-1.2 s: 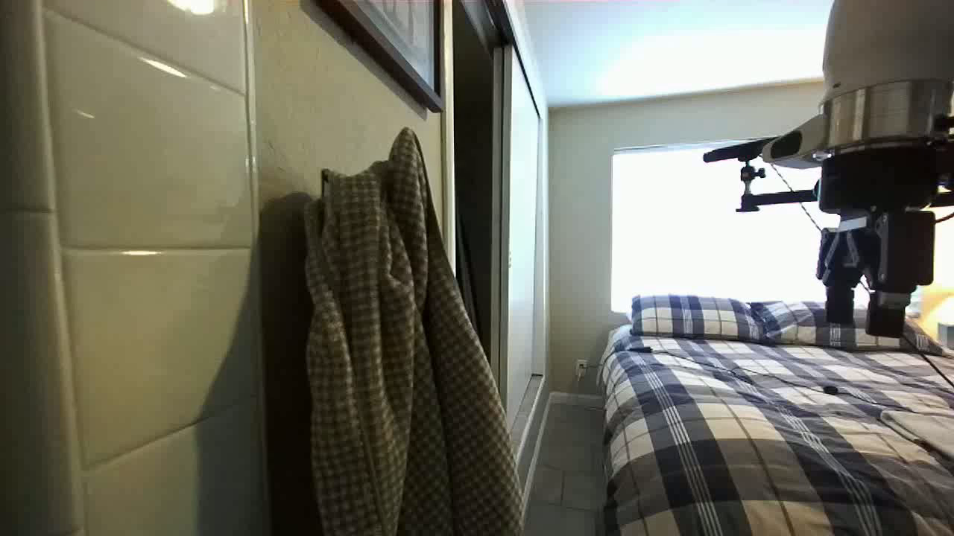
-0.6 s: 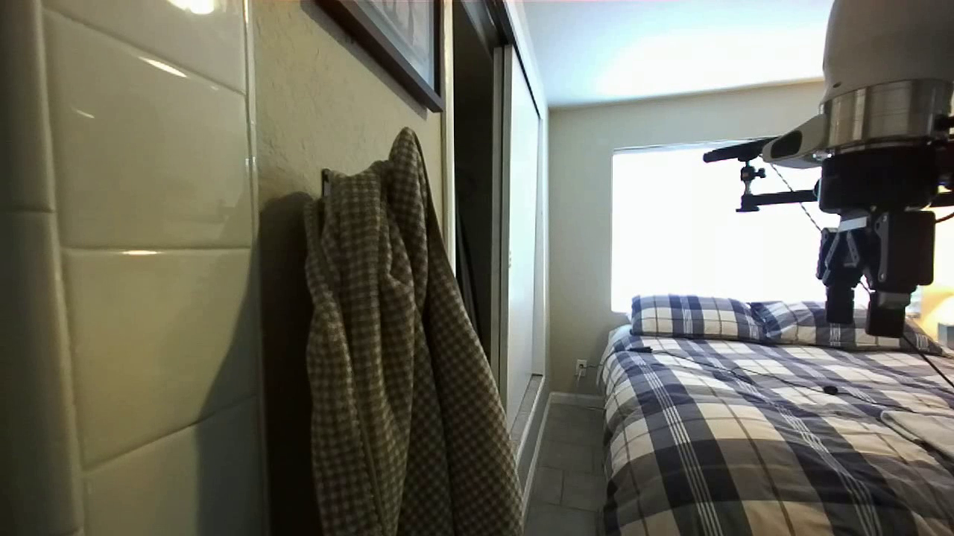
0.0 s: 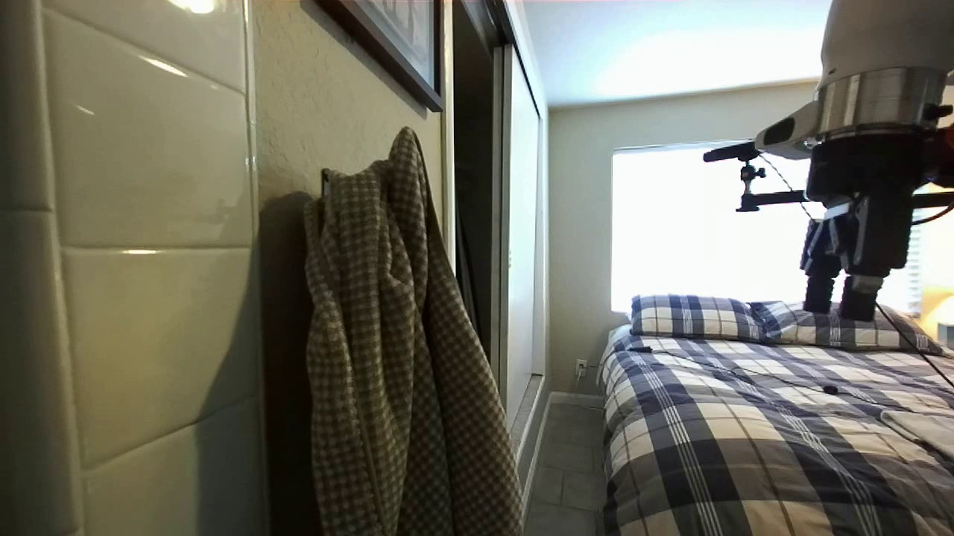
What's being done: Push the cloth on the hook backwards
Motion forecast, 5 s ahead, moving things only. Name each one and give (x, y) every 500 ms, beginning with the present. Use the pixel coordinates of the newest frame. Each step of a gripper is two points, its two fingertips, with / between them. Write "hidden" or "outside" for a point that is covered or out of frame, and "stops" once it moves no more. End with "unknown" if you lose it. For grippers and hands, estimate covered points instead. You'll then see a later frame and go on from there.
checkered cloth: (402, 372) (402, 372) (402, 372) (402, 372) (402, 372) (402, 372) (402, 372) (402, 372) (399, 371) (394, 370) (379, 361)
gripper: (819, 314)/(853, 322) (728, 242)/(733, 223) (646, 208)/(621, 167) (563, 176)/(528, 118) (545, 166)/(509, 103) (530, 172)/(498, 116) (471, 183)/(438, 145) (430, 180)/(393, 148) (408, 179)/(391, 166) (408, 172)/(405, 169) (389, 104)/(385, 99)

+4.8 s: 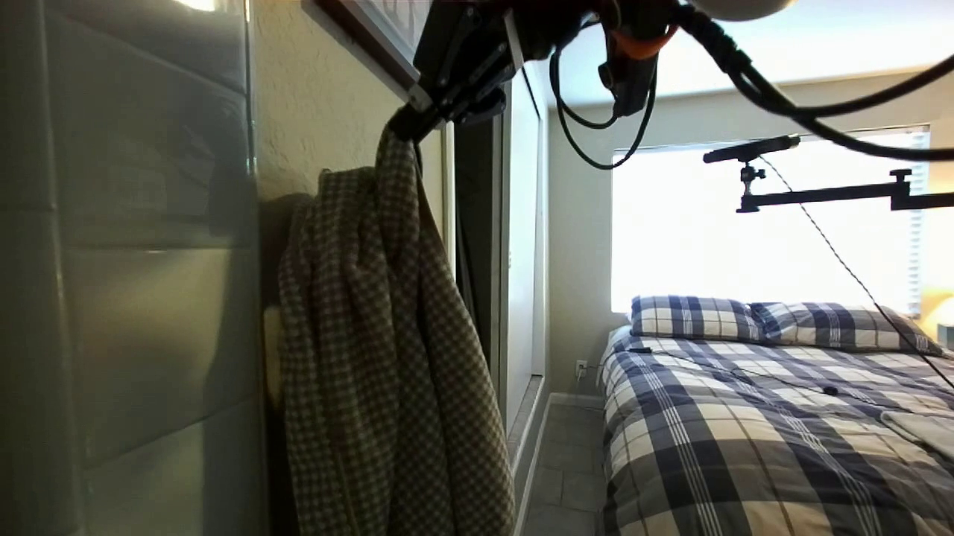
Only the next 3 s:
checkered cloth: (388, 366) (371, 360) (369, 379) (368, 384) stops
gripper: (401, 140)/(397, 136) (379, 107)/(374, 102) (366, 186)/(361, 183) (364, 227)/(358, 225) (405, 217)/(368, 195) (499, 102)/(452, 39) (616, 62)/(589, 14)

